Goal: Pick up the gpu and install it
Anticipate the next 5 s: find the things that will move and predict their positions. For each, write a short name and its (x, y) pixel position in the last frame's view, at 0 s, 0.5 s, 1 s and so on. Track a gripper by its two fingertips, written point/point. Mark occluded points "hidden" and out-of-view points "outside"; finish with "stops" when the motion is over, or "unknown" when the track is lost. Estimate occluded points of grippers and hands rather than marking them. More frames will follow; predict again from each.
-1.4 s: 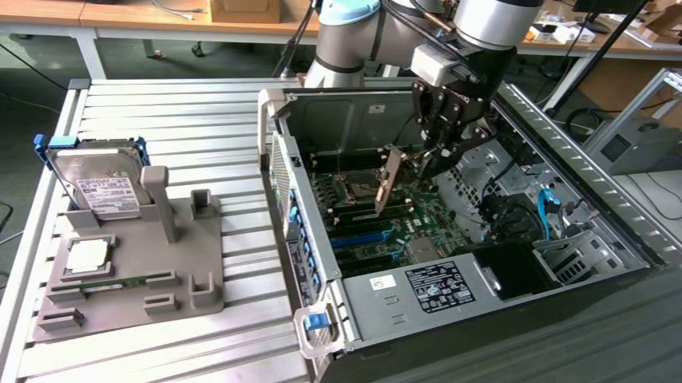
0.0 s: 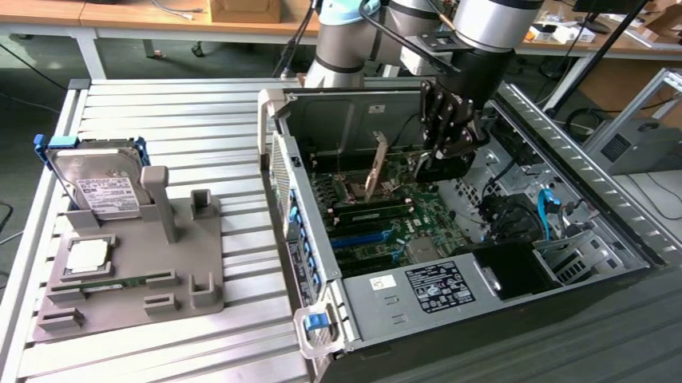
graphics card with metal bracket: (423, 167) (422, 169) (417, 175) (411, 181) (405, 187) (398, 193) (391, 198) (388, 200) (385, 202) (382, 204) (377, 207)
black two-finger gripper: (416, 174)/(413, 167) (413, 177)/(411, 169) (409, 183)/(407, 175) (404, 189)/(402, 181) (399, 195)/(396, 187) (391, 201)/(389, 194) (385, 207)/(383, 199) (382, 208)/(380, 201) (378, 210)/(376, 203) (375, 212)/(373, 204) (371, 214)/(369, 207)

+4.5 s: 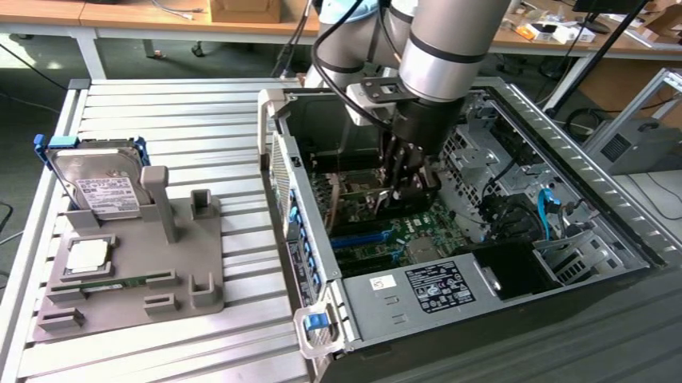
graphics card with metal bracket: (382, 204) (377, 207) (374, 209) (373, 211) (371, 213) (369, 215) (367, 217) stops
black two-finger gripper: (375, 212)/(373, 204) (371, 214)/(369, 207) (369, 217)/(368, 209) (367, 219)/(366, 211) (365, 221)/(364, 213) (362, 222)/(361, 215) (360, 224)/(359, 216) stops

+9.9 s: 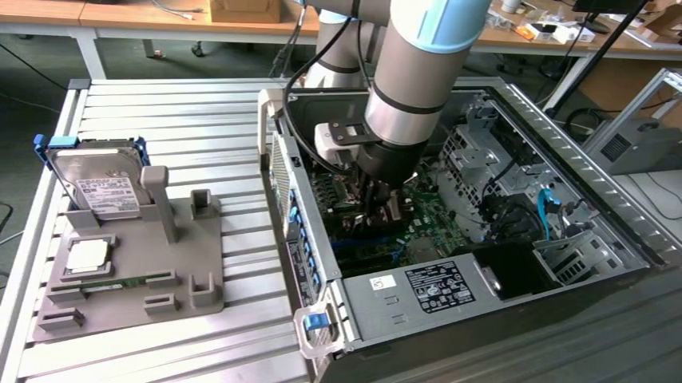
black two-finger gripper: (353, 232)/(352, 224) (353, 233)/(352, 225) (353, 233)/(352, 226) (353, 233)/(352, 226) (353, 233)/(352, 226) (353, 234)/(352, 226) (353, 235)/(352, 227) (353, 236)/(352, 227) (354, 238)/(351, 221) (360, 233)/(355, 213) (368, 223)/(364, 204)

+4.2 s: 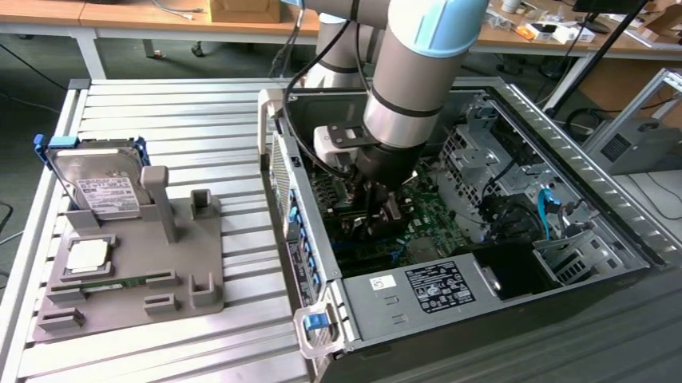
black two-finger gripper: (355, 238)/(351, 219) (363, 229)/(359, 210) (372, 219)/(367, 200) (380, 210)/(375, 191) (386, 202)/(381, 184) (382, 203)/(378, 188) (377, 204)/(374, 192) (372, 206)/(370, 197) (364, 212)/(362, 203) (355, 218)/(354, 209) (347, 223)/(346, 215)

